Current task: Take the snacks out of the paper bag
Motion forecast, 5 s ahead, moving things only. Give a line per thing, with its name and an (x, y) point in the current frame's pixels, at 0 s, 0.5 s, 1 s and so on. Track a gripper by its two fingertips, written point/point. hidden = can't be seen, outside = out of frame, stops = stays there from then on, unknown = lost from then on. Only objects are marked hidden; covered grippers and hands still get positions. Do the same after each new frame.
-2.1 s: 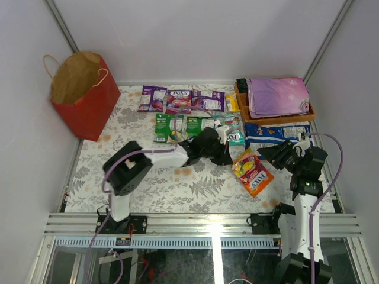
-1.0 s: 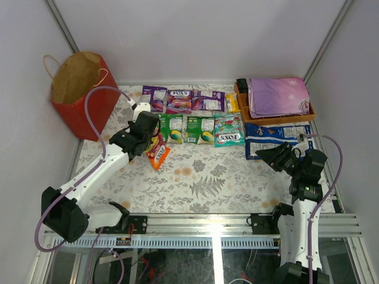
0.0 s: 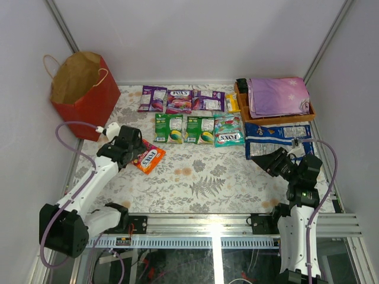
orange Fox's candy packet: (143, 154) (143, 154) (141, 141) (138, 135) (135, 132) (134, 130) (133, 128) stops
robot's left gripper: (122, 161)/(140, 149) (134, 165)/(145, 148) (129, 151)/(140, 137) (121, 130)/(136, 121) (108, 116)/(127, 110) (132, 150)/(143, 135) (138, 150)/(144, 135) (136, 144)/(137, 137) (134, 144)/(134, 144) (127, 137)/(137, 126) (120, 131)/(132, 124)
robot's right gripper: (252, 157)/(254, 159) (251, 159)/(253, 161) (250, 161)/(252, 163) (250, 162)/(252, 164) (250, 163)/(253, 165) (250, 164)/(252, 165) stops

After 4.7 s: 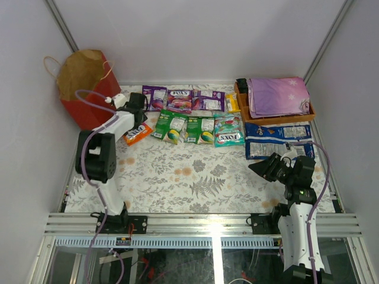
orange Fox's candy packet: (133, 127) (131, 126) (137, 137) (139, 136) (137, 132) (131, 135) stops
robot's left gripper: (124, 131)/(136, 121) (118, 130)/(131, 123) (126, 142)/(140, 136) (128, 138)/(141, 137) (128, 127)/(141, 130) (119, 129)/(134, 134) (136, 109)/(156, 108) (162, 131)/(180, 129) (164, 133)/(180, 127) (163, 138)/(177, 128) (124, 131)/(141, 121)

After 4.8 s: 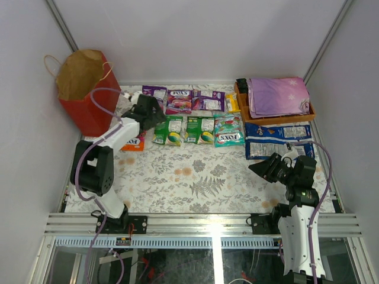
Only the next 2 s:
orange Fox's candy packet: (131, 135) (131, 134) (134, 132) (140, 131) (140, 131)
robot's left gripper: (143, 128)/(160, 119) (116, 136)/(133, 128) (121, 137)/(137, 129) (126, 134)/(142, 127) (125, 106)/(145, 99)
robot's right gripper: (249, 166)/(252, 168) (247, 167)/(250, 169) (246, 168)/(249, 169) (246, 167)/(249, 169) (249, 143)/(261, 149)

